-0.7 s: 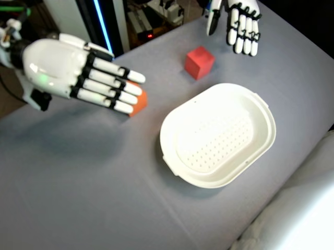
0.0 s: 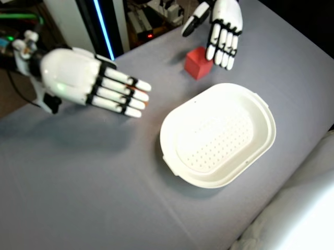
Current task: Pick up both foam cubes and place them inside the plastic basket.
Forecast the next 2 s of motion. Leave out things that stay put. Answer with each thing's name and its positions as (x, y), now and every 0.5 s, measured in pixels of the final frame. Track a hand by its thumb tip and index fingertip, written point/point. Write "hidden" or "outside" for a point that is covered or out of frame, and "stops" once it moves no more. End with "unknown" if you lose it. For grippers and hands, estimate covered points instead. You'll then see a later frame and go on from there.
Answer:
red foam cube: (199, 63) (195, 61) (213, 62) (235, 81) (236, 101)
orange foam cube: (131, 98) (131, 96) (146, 96) (178, 109) (193, 121)
left robot hand: (116, 68)/(150, 88) (118, 85)/(153, 103) (134, 86)/(165, 102) (168, 91)/(203, 114) (187, 94)/(223, 127)
right robot hand: (184, 35)/(209, 59) (186, 53)/(196, 77) (201, 52)/(213, 75) (223, 69)/(247, 94) (225, 87)/(261, 113)

